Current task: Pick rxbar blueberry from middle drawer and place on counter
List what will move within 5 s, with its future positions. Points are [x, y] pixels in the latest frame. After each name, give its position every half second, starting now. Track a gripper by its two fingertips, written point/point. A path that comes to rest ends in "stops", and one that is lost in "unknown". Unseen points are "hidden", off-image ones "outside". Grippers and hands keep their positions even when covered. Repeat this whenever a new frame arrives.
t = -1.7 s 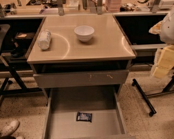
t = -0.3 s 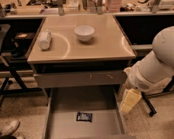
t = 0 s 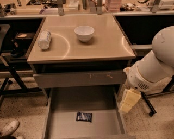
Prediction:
gripper with yellow fingers: [122, 112]/[124, 70] [115, 121]/[118, 82] [110, 125]/[113, 89] [105, 128]/[107, 93] [100, 130]/[101, 97] [96, 130]/[98, 99] [92, 129]/[95, 101] [90, 129]/[94, 102] [87, 129]/[91, 103] [84, 130]/[88, 104] [82, 131]/[85, 105]

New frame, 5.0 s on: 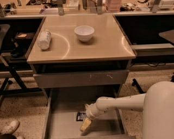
dark blue rxbar: [84, 117] [84, 117] [84, 117] [84, 117] [84, 117] [84, 117] [85, 114] [86, 109] [87, 107] [88, 107] [92, 99]
gripper with yellow fingers: [82, 131]/[85, 105] [82, 130]/[85, 107] [82, 130]/[85, 108] [82, 126]/[85, 110] [82, 123]/[84, 111] [82, 120]/[83, 112] [82, 117]/[84, 109] [83, 112]/[85, 104] [84, 110]/[86, 101] [84, 109]/[86, 101] [88, 102]/[90, 93]

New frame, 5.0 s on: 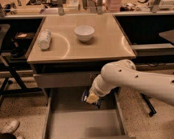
dark blue rxbar: [92, 99] [97, 86] [99, 81] [105, 75] [111, 63] [115, 52] [115, 44] [114, 42] [112, 41] stops
gripper with yellow fingers: [88, 102]/[90, 93] [92, 88]/[95, 80] [94, 84]/[97, 75] [101, 77]/[103, 68] [107, 66]/[109, 57] [110, 54]/[113, 45] [111, 46]/[114, 38] [110, 44]/[113, 36] [109, 43]/[111, 36] stops

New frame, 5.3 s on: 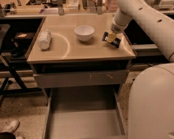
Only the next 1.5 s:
gripper with yellow fingers: [108, 42]/[110, 35] [107, 46]/[111, 28] [108, 46]/[113, 20] [110, 44]/[114, 17]

